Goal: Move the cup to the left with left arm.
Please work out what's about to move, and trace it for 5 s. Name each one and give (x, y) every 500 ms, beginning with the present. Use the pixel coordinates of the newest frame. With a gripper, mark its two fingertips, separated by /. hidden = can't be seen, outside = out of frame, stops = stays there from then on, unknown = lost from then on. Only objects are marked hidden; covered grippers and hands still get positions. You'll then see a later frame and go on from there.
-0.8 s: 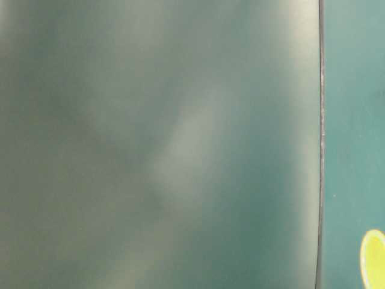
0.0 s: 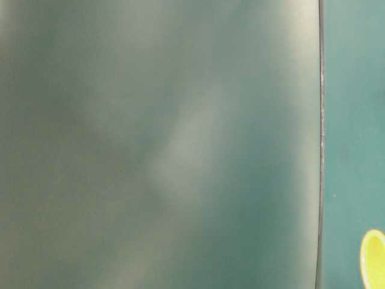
yellow plastic cup: (375, 261) (375, 261) (375, 261) (374, 256) (374, 249) (370, 234) (363, 254) (358, 275) hidden hidden hidden
black robot gripper: outside outside outside (382, 262)/(384, 288) (379, 243)/(384, 274) (372, 233)/(384, 254) outside outside outside outside outside

